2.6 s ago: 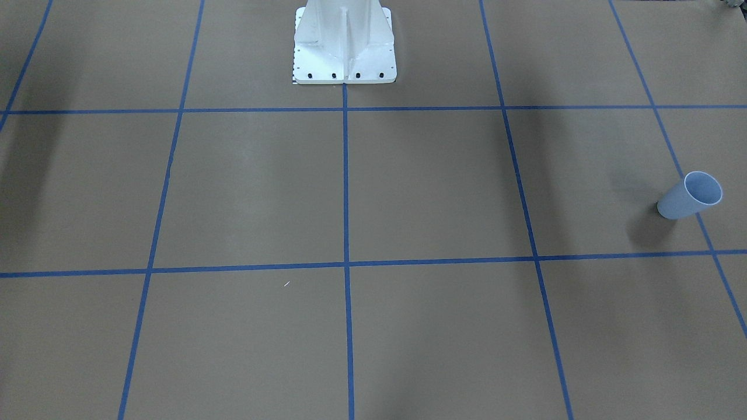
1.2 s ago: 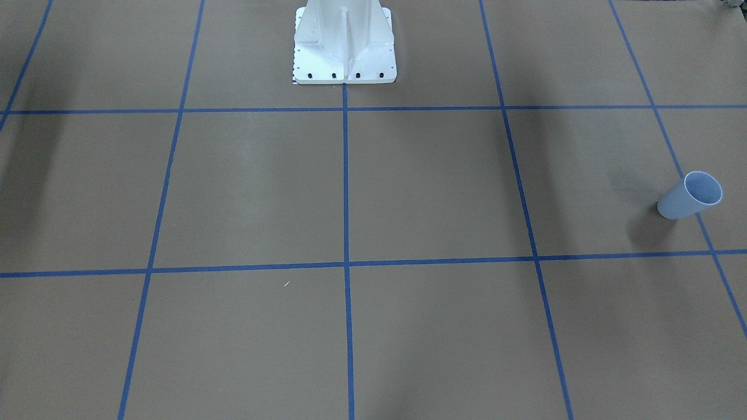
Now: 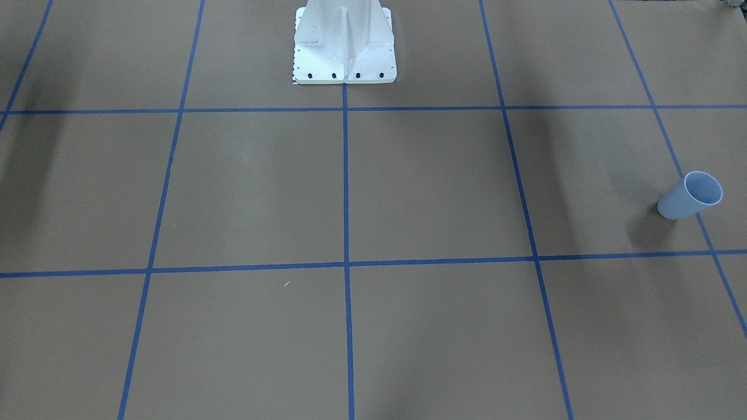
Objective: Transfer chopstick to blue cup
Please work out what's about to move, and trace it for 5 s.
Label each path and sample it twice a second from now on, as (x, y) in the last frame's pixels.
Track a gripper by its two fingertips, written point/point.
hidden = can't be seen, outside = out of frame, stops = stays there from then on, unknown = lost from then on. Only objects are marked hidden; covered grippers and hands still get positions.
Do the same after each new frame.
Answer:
blue cup: (690, 195) (690, 195) (690, 195) (686, 195) (674, 195) (662, 195) (620, 199) (496, 216) (405, 226) (379, 226) (353, 226)
robot's left gripper: outside outside/(733, 180) (746, 183)/(710, 184) (731, 191)/(696, 190) (712, 201)/(697, 202) (684, 194)/(683, 195) (659, 199)/(658, 200) (537, 212)/(535, 213) (404, 226)/(402, 226) (371, 228)/(369, 229) (369, 221)/(358, 223)

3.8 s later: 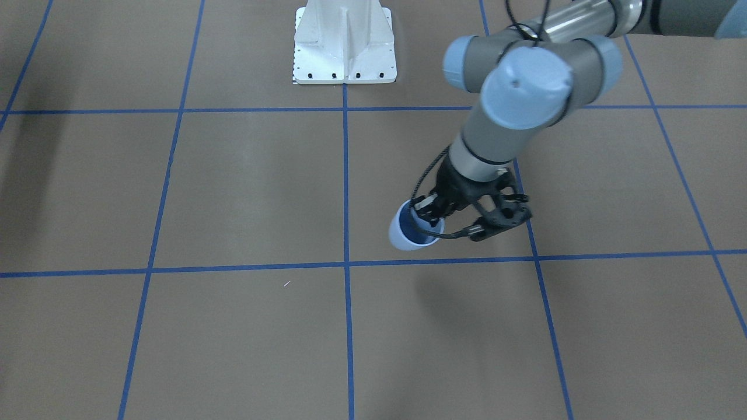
blue cup: (414, 226) (388, 226) (362, 226) (343, 226) stops
robot's left gripper: (438, 220)/(436, 221) (377, 230)/(374, 231) (366, 224)/(363, 224) (384, 212)/(351, 220) (425, 215)/(381, 224) (464, 216)/(420, 223) (480, 215)/(436, 222) (507, 208)/(460, 212) (524, 197)/(474, 199) stops

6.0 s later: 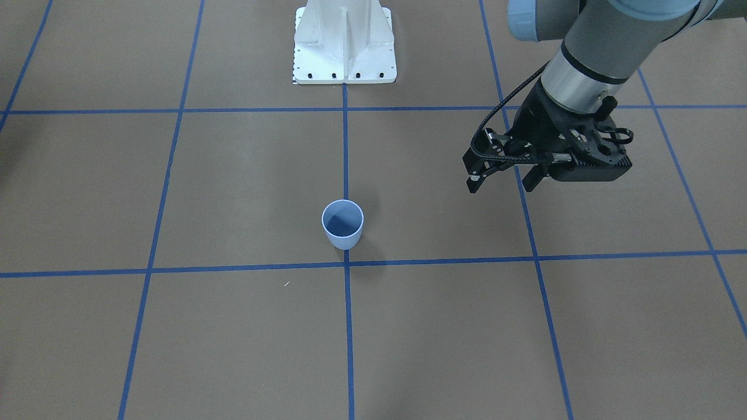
pink chopstick: hidden hidden hidden hidden hidden hidden hidden hidden hidden (107, 208) (190, 190)
robot's left gripper: (523, 188)/(472, 188) (521, 185)/(469, 185) (519, 183)/(468, 182) (518, 183)/(467, 182) (517, 182)/(466, 181) (518, 182)/(466, 182) (520, 183)/(469, 183) (525, 185)/(475, 185) (565, 192)/(515, 195) (630, 203)/(581, 208) (643, 209)/(594, 214)
robot's right gripper: outside outside outside outside outside outside outside outside outside (29, 146)/(28, 143) (226, 106)/(222, 104)

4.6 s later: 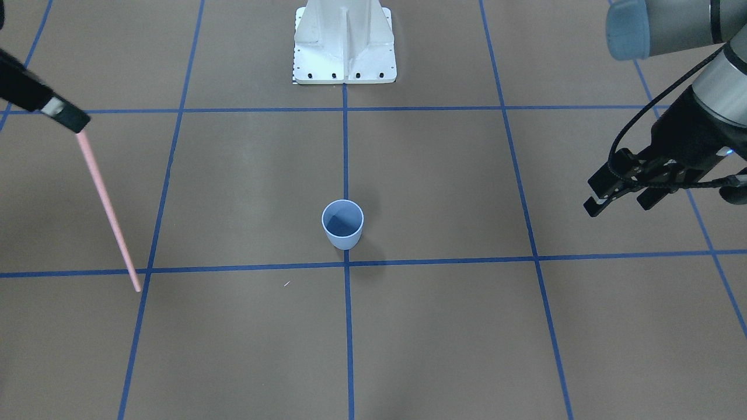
pink chopstick: (107, 208) (212, 187) (288, 174) (343, 168) (343, 180) (344, 189) stops
robot's left gripper: (638, 206)/(589, 211) (644, 209)/(596, 215) (646, 209)/(599, 215) (650, 209)/(602, 215) (646, 206)/(599, 211) (647, 206)/(601, 211) (681, 211)/(632, 213) outside/(716, 204) outside outside outside
robot's right gripper: (87, 128)/(85, 126) (275, 104)/(271, 103) (340, 105)/(336, 104) (343, 108)/(339, 108) (341, 119)/(337, 118) (351, 131)/(327, 125) (327, 141)/(279, 137) (174, 180)/(123, 178) outside outside outside

